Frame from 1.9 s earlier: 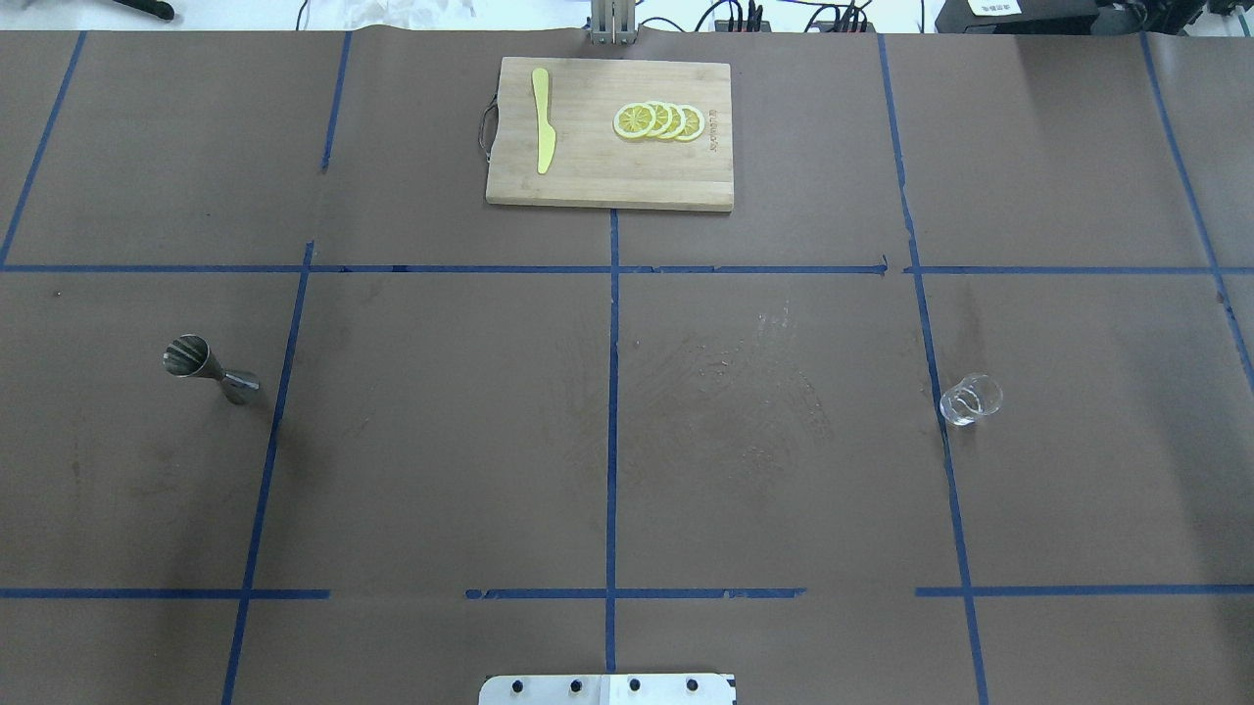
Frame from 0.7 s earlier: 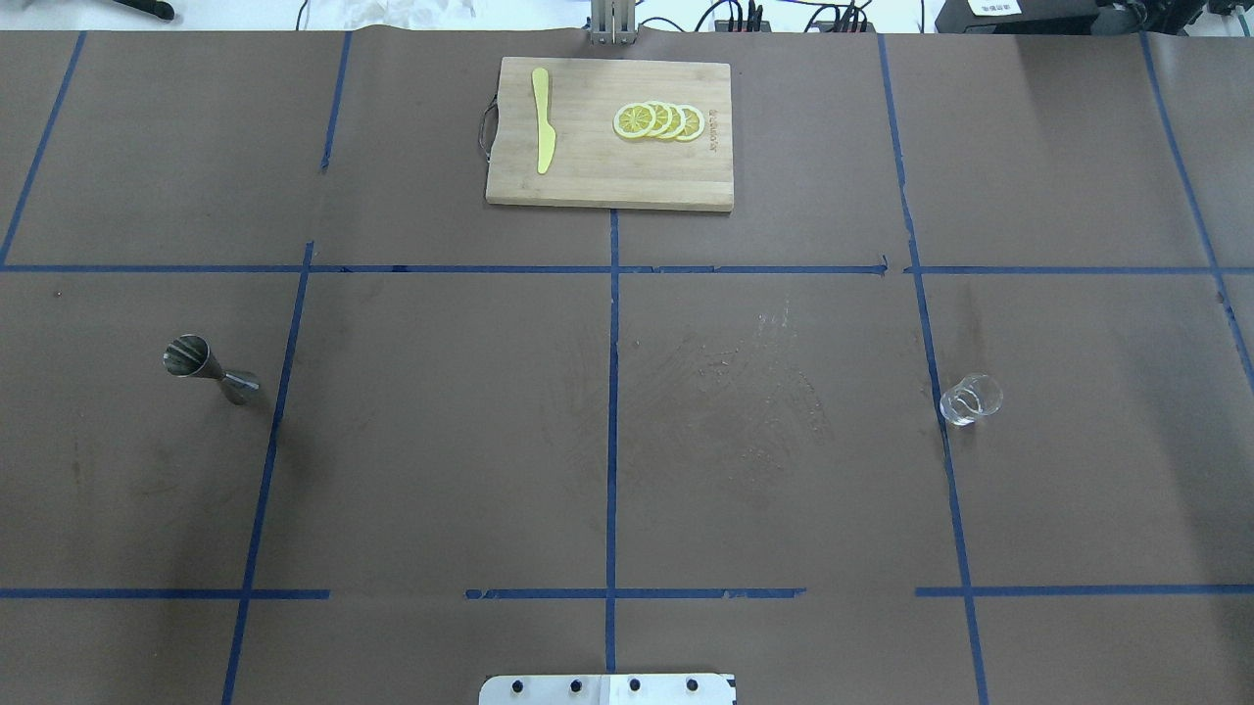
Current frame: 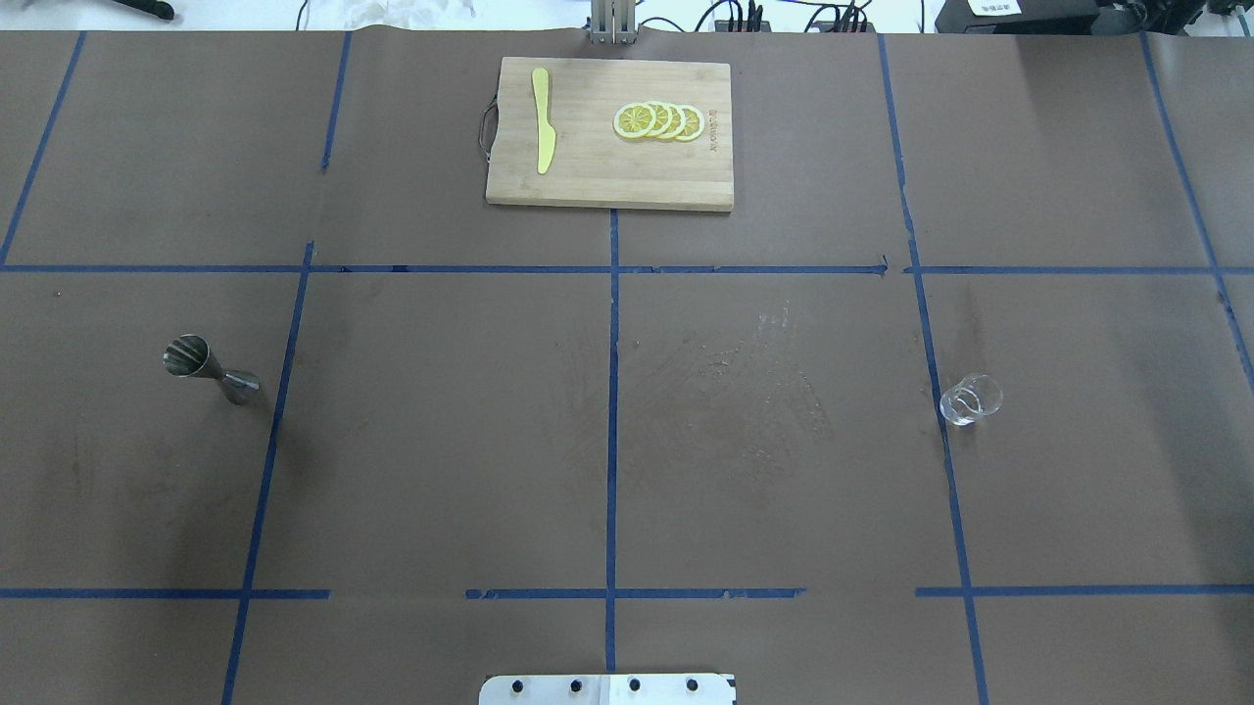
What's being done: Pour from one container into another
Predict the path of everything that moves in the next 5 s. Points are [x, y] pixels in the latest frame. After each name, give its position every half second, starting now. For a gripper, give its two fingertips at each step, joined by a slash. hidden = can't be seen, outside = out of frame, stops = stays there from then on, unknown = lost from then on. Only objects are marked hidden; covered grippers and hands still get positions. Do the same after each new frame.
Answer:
robot's left gripper: outside outside outside outside outside outside/[46, 295] [32, 305]/[95, 330] [36, 347]/[109, 365] [78, 368]/[150, 386] [128, 373]/[198, 392] [150, 380]/[219, 399]

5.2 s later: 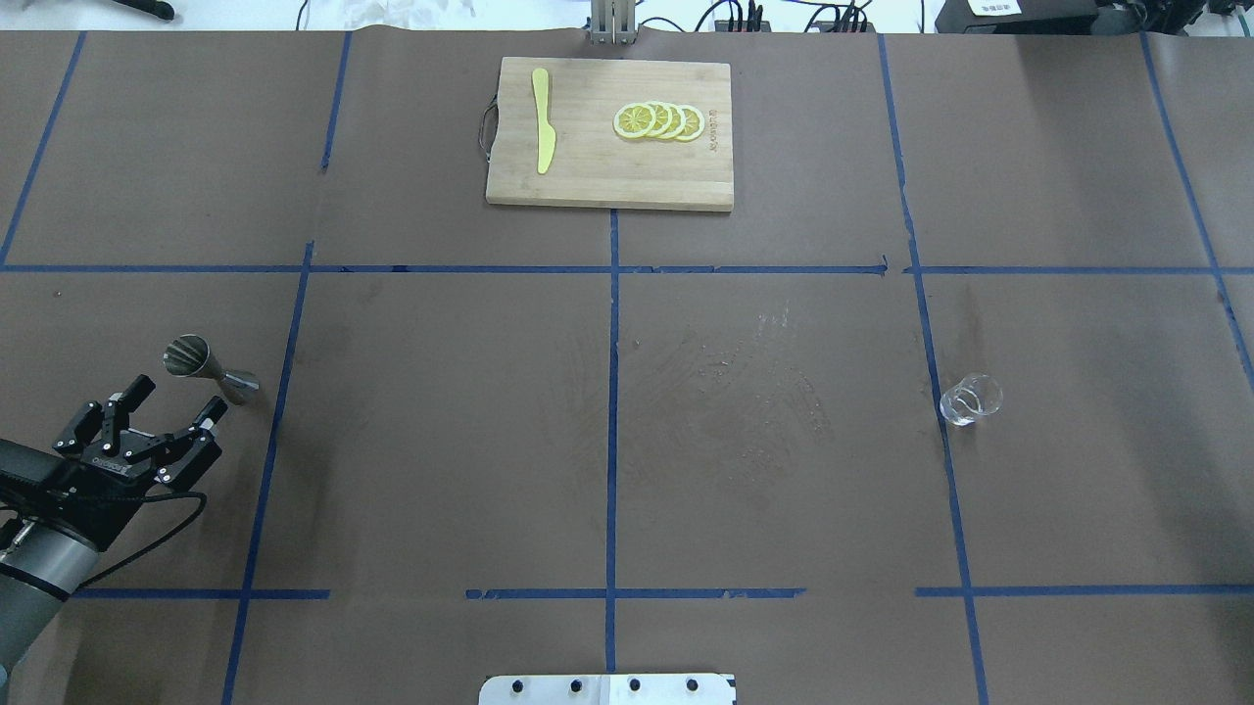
steel jigger: [210, 368] [210, 368] [210, 368] [210, 368] [210, 368] [210, 368] [210, 368] [210, 368] [211, 367] [207, 357] [202, 337]
robot's left gripper: [152, 382]/[221, 402] [170, 392]/[236, 415] [167, 386]/[233, 408] [152, 370]/[220, 391] [164, 364]/[231, 385] [181, 366]/[240, 386] [201, 365]/[246, 380] [208, 365]/[245, 378] [219, 366]/[234, 371] [217, 359]/[231, 364] [210, 335]/[224, 344]

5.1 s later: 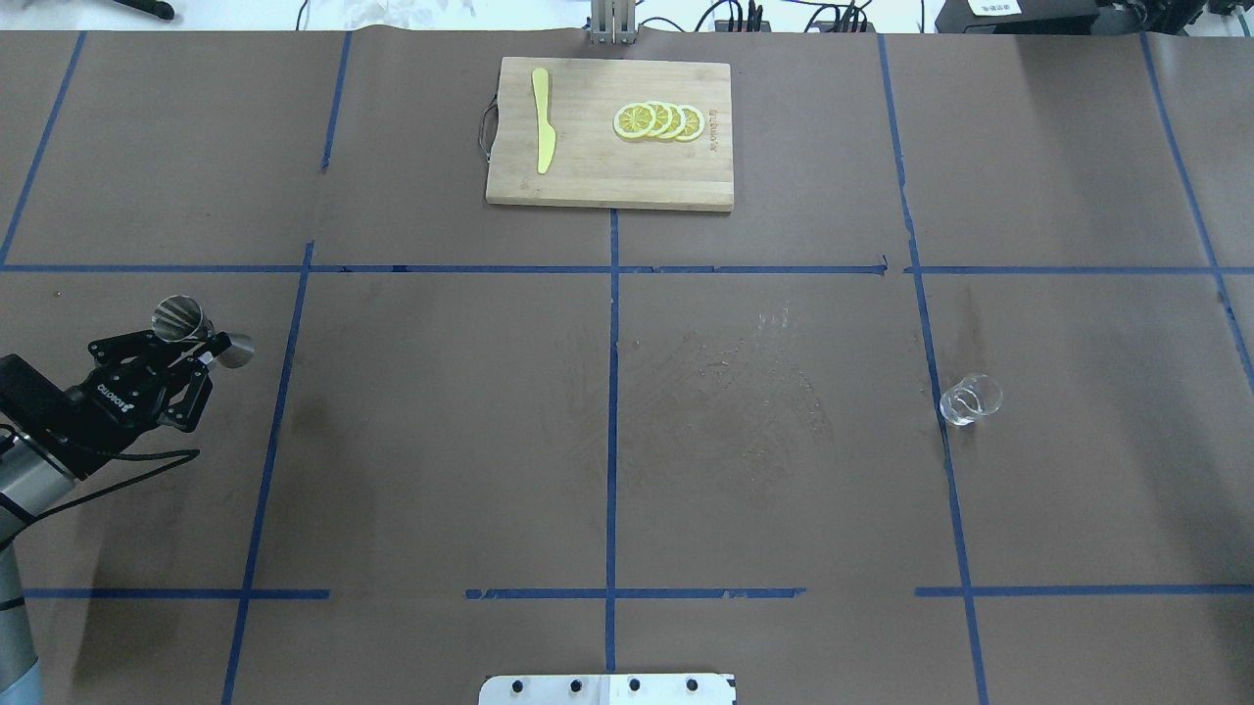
steel jigger: [200, 331] [217, 291] [346, 240] [478, 207] [582, 226] [620, 244] stops
robot's left gripper: [214, 327]/[227, 337] [236, 288]/[245, 303] [355, 231]/[359, 248] [485, 211]/[488, 227] [597, 238]/[599, 255] [620, 249]/[623, 265] stops
robot's right gripper: outside outside outside outside outside outside [1131, 263]/[1214, 282] [1030, 302]/[1113, 324] [986, 328]/[1066, 349] [970, 350]/[1048, 366] [958, 359]/[1035, 372]

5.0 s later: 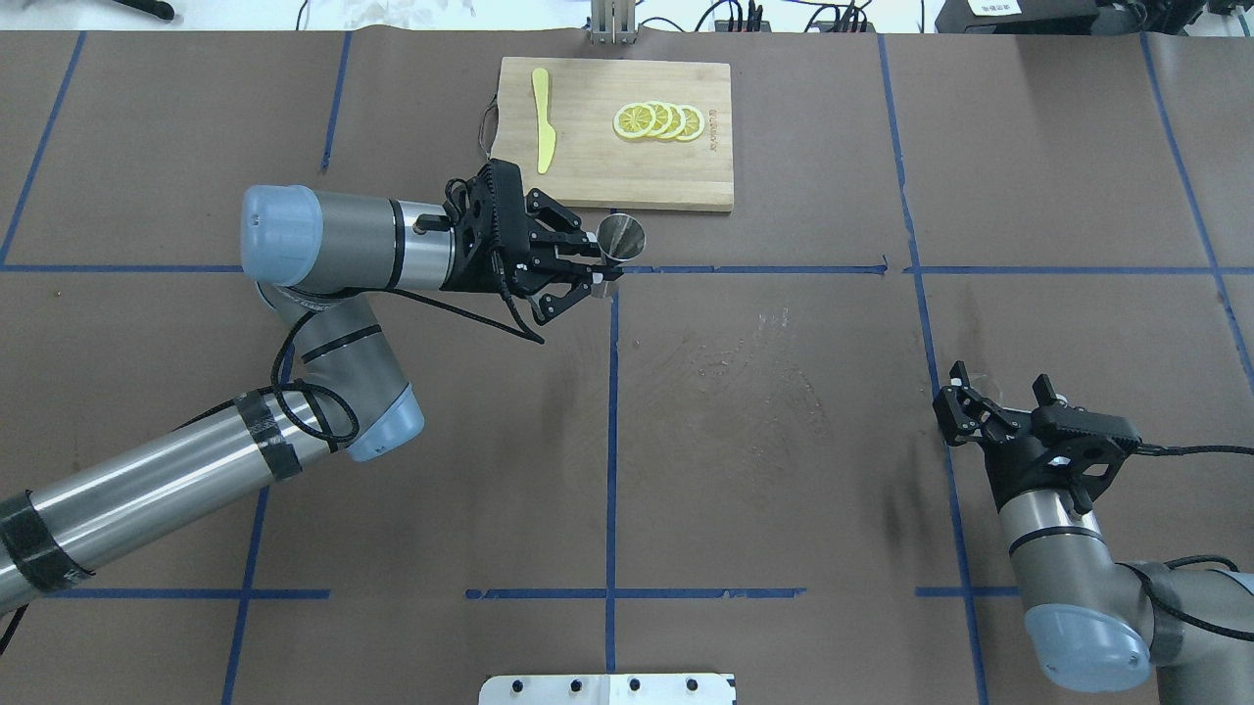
small clear glass cup: [972, 400] [972, 400] [972, 400] [972, 400] [972, 400] [972, 400] [972, 400] [971, 363] [970, 320] [956, 274] [891, 224]
robot's right gripper: [958, 359]/[1035, 372] [947, 365]/[1023, 377] [944, 370]/[1020, 381] [945, 375]/[1021, 385] [930, 377]/[1004, 386] [931, 376]/[996, 383] [945, 372]/[985, 377] [940, 361]/[982, 365] [934, 309]/[977, 311] [932, 256]/[979, 248] [871, 210]/[918, 195]

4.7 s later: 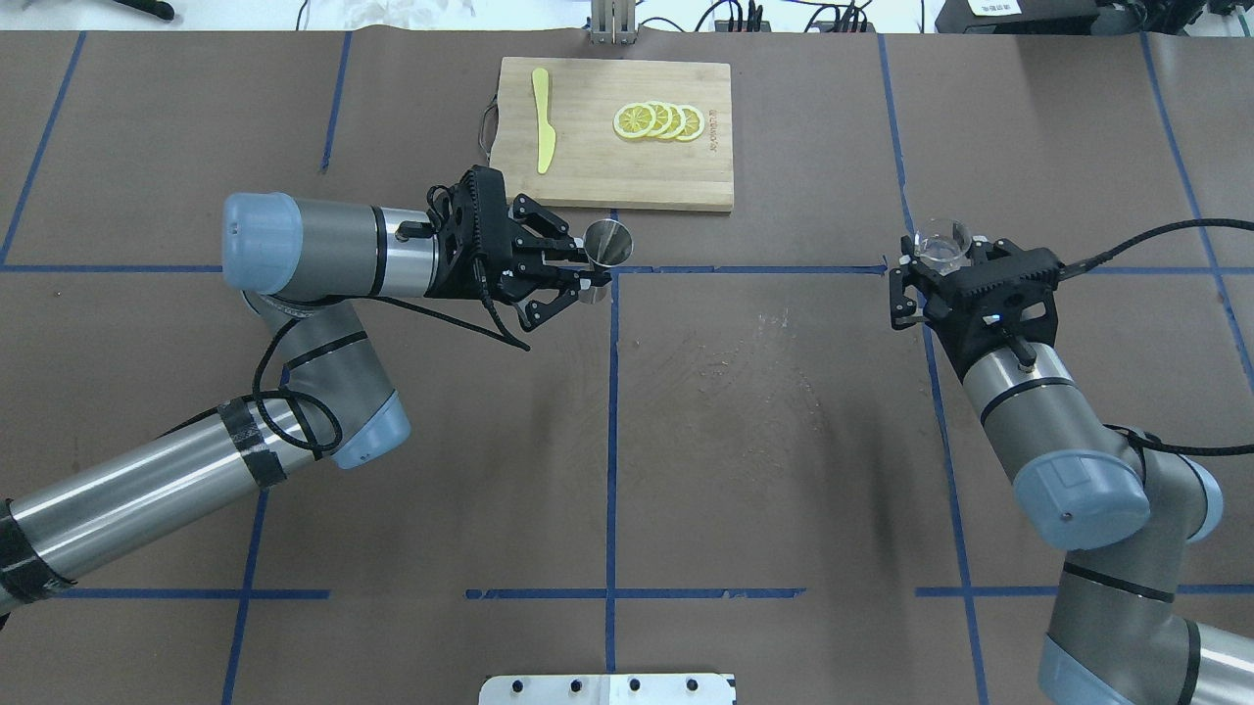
small clear glass cup: [938, 249] [849, 202] [756, 159] [718, 172] [691, 180] [671, 184] [651, 187] stops
robot's right gripper: [912, 235]/[959, 223] [817, 187]/[864, 170] [736, 146]/[785, 126] [696, 156]/[743, 134] [674, 171]/[718, 146] [650, 180]/[690, 154] [640, 176]/[675, 146] [642, 175]/[672, 143] [643, 180]/[669, 147] [638, 176]/[662, 140] [638, 175]/[657, 137]

